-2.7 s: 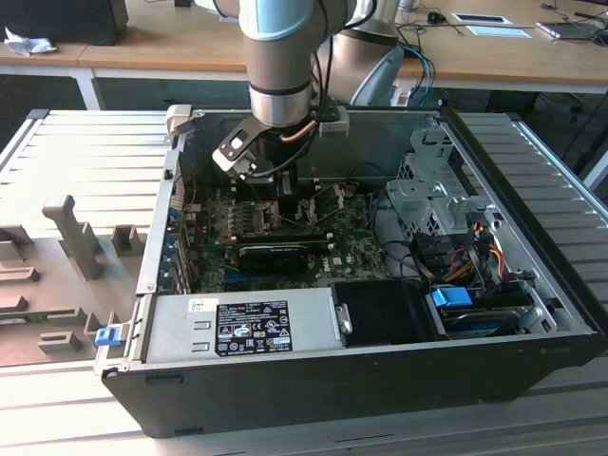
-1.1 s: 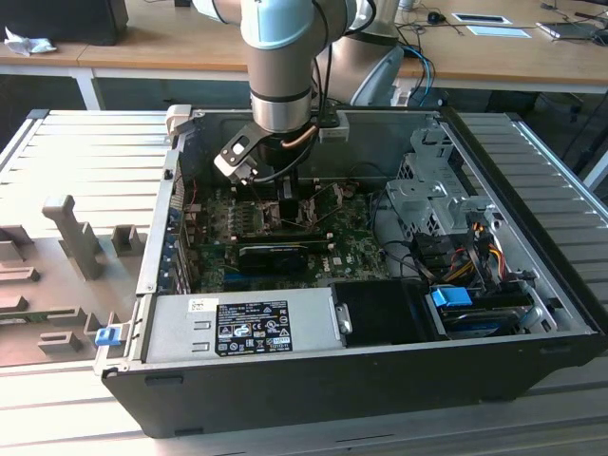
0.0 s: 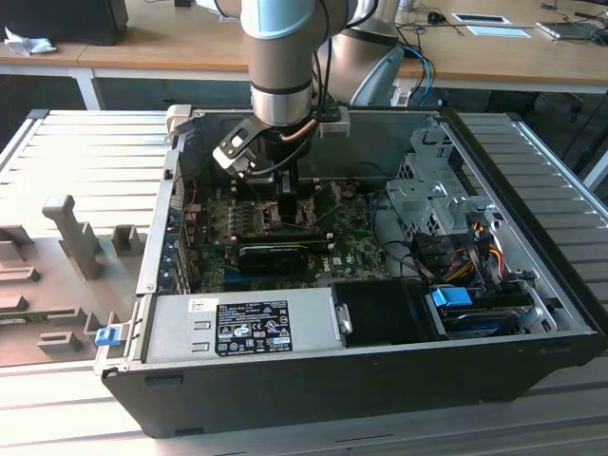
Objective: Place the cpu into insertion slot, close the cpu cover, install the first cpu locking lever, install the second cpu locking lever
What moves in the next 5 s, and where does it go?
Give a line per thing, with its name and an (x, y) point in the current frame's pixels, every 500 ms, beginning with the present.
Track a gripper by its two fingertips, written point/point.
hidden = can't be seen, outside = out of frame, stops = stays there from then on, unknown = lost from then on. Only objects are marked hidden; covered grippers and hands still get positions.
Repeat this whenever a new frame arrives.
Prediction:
gripper: (292, 235)/(290, 212) (292, 232)/(290, 216) (291, 226)/(291, 222) (291, 222)/(291, 222) (291, 221)/(291, 220) (296, 221)/(296, 221) (296, 215)/(296, 214) (302, 197)/(302, 197) (315, 196)/(315, 196) (331, 196)/(331, 196) (342, 197)/(342, 197)

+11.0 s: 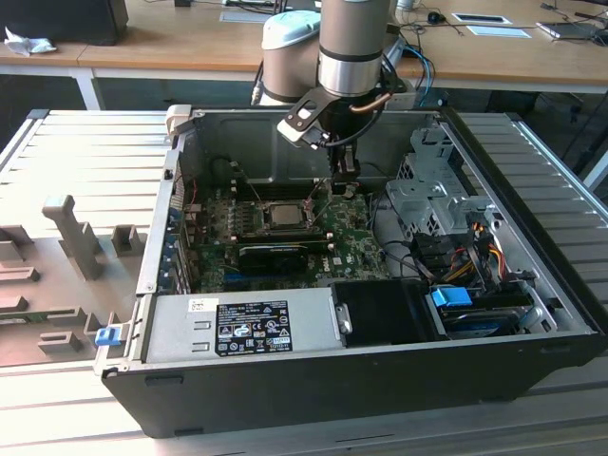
metal CPU cover frame: (320, 199) (320, 199) (319, 199) (319, 199) (318, 199) (318, 198) (316, 198) (314, 198) (310, 198) (299, 205) (287, 214)
gripper: (341, 202)/(341, 202) (340, 202)/(340, 202) (340, 202)/(340, 202) (339, 202)/(339, 202) (339, 202)/(339, 202) (338, 202)/(338, 202) (337, 202)/(337, 202) (332, 203)/(332, 202) (325, 203)/(325, 203) (311, 206)/(311, 206) (300, 212)/(300, 212)

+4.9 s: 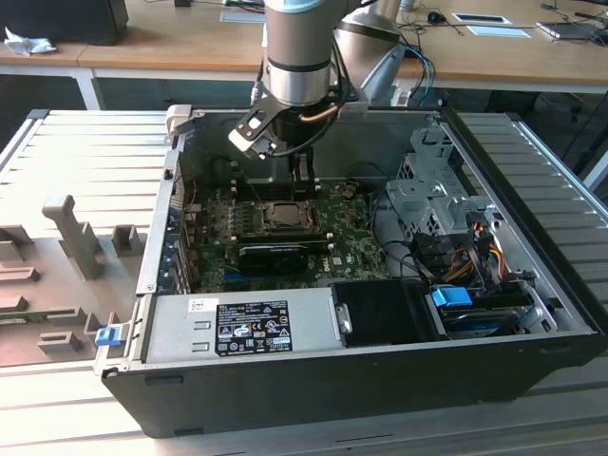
gripper: (301, 211)/(301, 211) (295, 213)/(295, 213) (291, 213)/(291, 213) (288, 214)/(288, 213) (288, 213)/(287, 212) (287, 211)/(287, 211) (288, 208)/(287, 208) (288, 202)/(288, 201) (288, 190)/(288, 190) stops

